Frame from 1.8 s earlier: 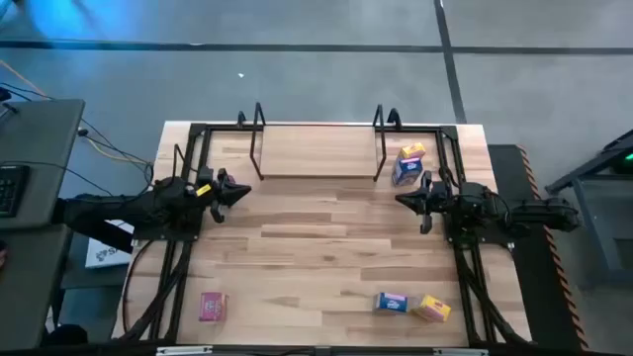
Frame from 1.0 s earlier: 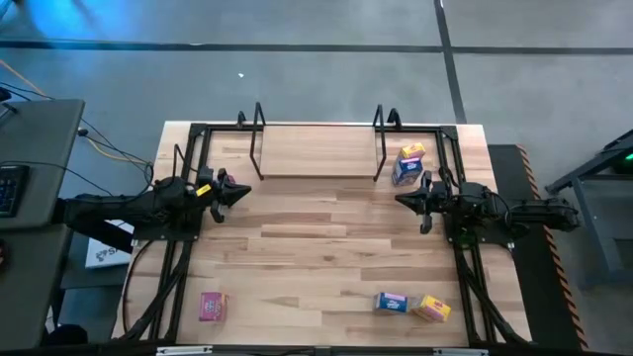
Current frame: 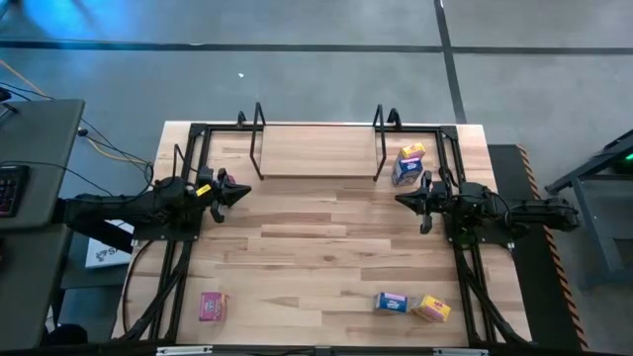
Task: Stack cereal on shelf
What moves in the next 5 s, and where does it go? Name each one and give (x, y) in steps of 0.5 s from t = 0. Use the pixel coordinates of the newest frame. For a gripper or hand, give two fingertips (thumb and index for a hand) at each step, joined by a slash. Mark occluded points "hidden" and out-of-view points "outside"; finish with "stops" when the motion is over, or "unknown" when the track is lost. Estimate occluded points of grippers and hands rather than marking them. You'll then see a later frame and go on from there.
pink cereal box: (226, 191) (226, 191) (226, 191) (226, 191) (226, 191) (226, 191) (226, 191) (228, 193) (242, 181) (269, 148) (288, 127)
robot's left gripper: (252, 190)/(252, 190) (252, 190)/(252, 190) (232, 156)/(231, 157) (221, 154)/(233, 162) (215, 175)/(231, 180) (216, 187)/(232, 191) (218, 184)/(232, 187) (223, 187)/(231, 189) (227, 185)/(232, 189) (278, 133)/(282, 141) (289, 125)/(289, 134)

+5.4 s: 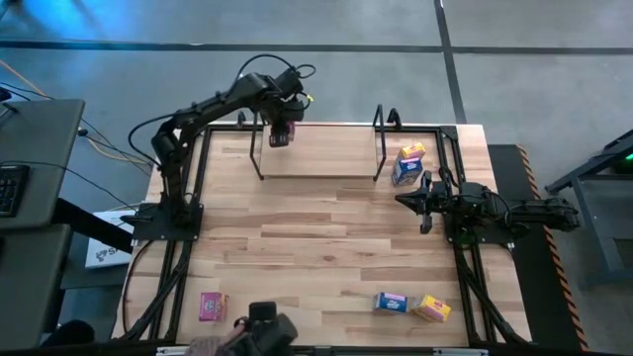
hand on the left: (226, 350)/(243, 325) (216, 346)/(243, 315) (215, 346)/(243, 315) (215, 346)/(243, 314) (215, 346)/(243, 312) (218, 347)/(245, 313) (223, 349)/(248, 315) outside outside outside outside
robot's left gripper: (285, 124)/(285, 132) (283, 123)/(282, 131) (284, 126)/(283, 134) (283, 125)/(283, 133) (283, 123)/(283, 136) (287, 113)/(288, 127) (307, 89)/(311, 102) (323, 125)/(323, 136) (312, 153)/(313, 165) (295, 150)/(296, 161) (287, 148)/(288, 160)
robot's right gripper: (395, 197)/(395, 197) (395, 197)/(395, 197) (395, 197)/(395, 197) (395, 197)/(395, 197) (395, 197)/(395, 197) (395, 197)/(395, 197) (395, 197)/(395, 197) (395, 197)/(395, 197) (395, 197)/(395, 197) (412, 171)/(412, 171) (415, 153)/(416, 151)

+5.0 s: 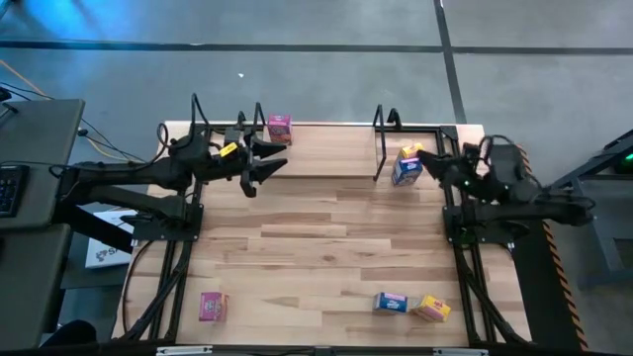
robot's right gripper: (415, 153)/(416, 151) (418, 192)/(425, 175) (413, 177)/(412, 159) (412, 175)/(410, 157) (413, 176)/(410, 159) (412, 178)/(410, 161) (412, 178)/(410, 160) (410, 182)/(412, 165) stops

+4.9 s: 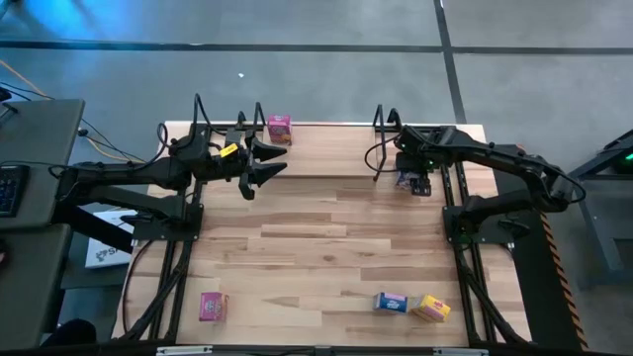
blue cereal box: (409, 175) (409, 175) (409, 175) (409, 175) (409, 176) (409, 177) (409, 177) (409, 178) (399, 187) (384, 180) (363, 145)
robot's right gripper: (411, 182)/(412, 165) (412, 182)/(413, 165) (413, 182)/(413, 165) (411, 182)/(411, 165) (413, 183)/(414, 166) (412, 182)/(415, 166) (410, 180)/(414, 164) (406, 182)/(410, 167) (412, 184)/(413, 177) (362, 162)/(363, 154) (352, 134)/(353, 126)

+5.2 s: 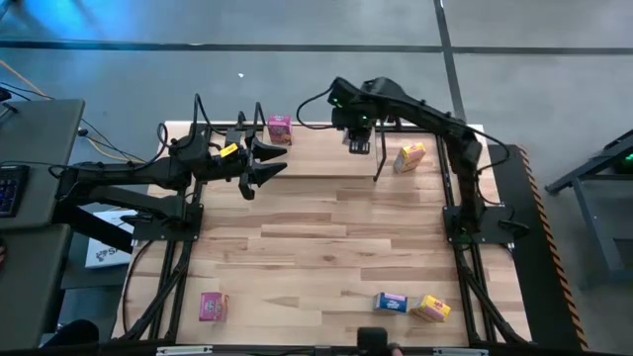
hand on the right: (394, 354)/(395, 348) (394, 354)/(392, 336) (394, 353)/(391, 326) (395, 352)/(393, 324) (397, 351)/(395, 321) (400, 353)/(400, 330) outside outside outside outside outside
robot's right gripper: (354, 135)/(355, 127) (359, 133)/(359, 126) (358, 133)/(358, 126) (359, 135)/(359, 127) (359, 138)/(360, 124) (358, 131)/(361, 117) (347, 138)/(352, 126) (362, 179)/(365, 163) (380, 208)/(382, 193) (389, 275)/(386, 255) (394, 312)/(396, 292)

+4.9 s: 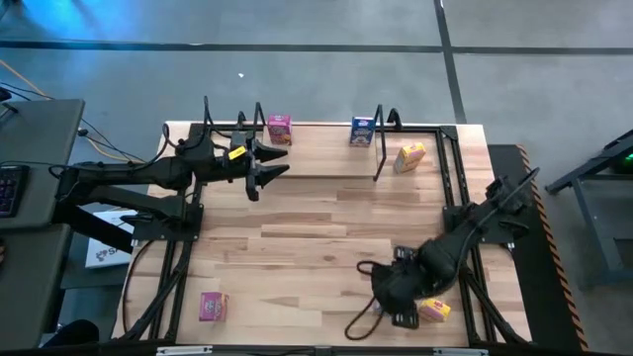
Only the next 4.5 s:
blue cereal box: (390, 303) (390, 303) (390, 303) hidden hidden hidden hidden hidden hidden (353, 145)
robot's right gripper: (395, 306)/(396, 286) (394, 311)/(397, 292) (390, 314)/(392, 294) (390, 313)/(393, 291) (392, 317)/(395, 292) (389, 315)/(393, 290) (389, 312)/(392, 291) (391, 309)/(392, 297) (382, 287)/(381, 277) (351, 180)/(352, 171)

